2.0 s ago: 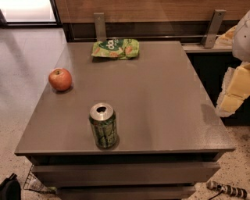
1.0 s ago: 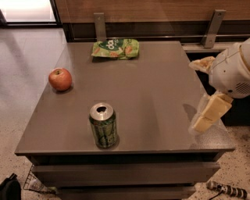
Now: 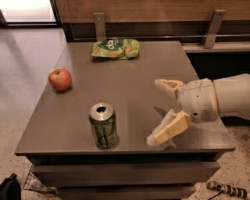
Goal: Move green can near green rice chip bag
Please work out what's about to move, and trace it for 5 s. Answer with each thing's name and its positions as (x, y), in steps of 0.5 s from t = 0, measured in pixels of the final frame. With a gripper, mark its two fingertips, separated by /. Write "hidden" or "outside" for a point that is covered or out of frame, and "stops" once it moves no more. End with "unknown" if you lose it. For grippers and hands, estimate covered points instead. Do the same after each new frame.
green soda can: (104, 125) (104, 125) (104, 125) (104, 125) (104, 125) (104, 125) (104, 125) (100, 129) (99, 130) (101, 124) (109, 107)
white robot gripper with yellow fingers: (150, 142)/(155, 82) (139, 142)/(148, 81) (135, 142)/(144, 81) (127, 144)/(137, 81) (112, 148)/(124, 82) (100, 152)/(111, 87) (90, 156)/(101, 98) (86, 140)/(92, 108) (85, 138)/(91, 110) (87, 131)/(93, 104) (95, 111)/(102, 86)

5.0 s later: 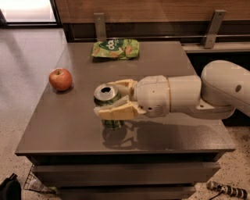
green soda can: (109, 107) (125, 72) (139, 49) (147, 37) (151, 34) (154, 31) (157, 31) (156, 36) (155, 41) (154, 40) (154, 43)
white robot gripper with yellow fingers: (95, 111)/(102, 86) (112, 72)/(122, 52) (127, 46)/(138, 30) (135, 32)/(147, 20) (139, 29)/(151, 18) (143, 26)/(156, 16) (145, 26)/(159, 17) (146, 31)/(158, 22) (146, 36)/(157, 28) (145, 36)/(156, 28) (140, 39)/(162, 27)

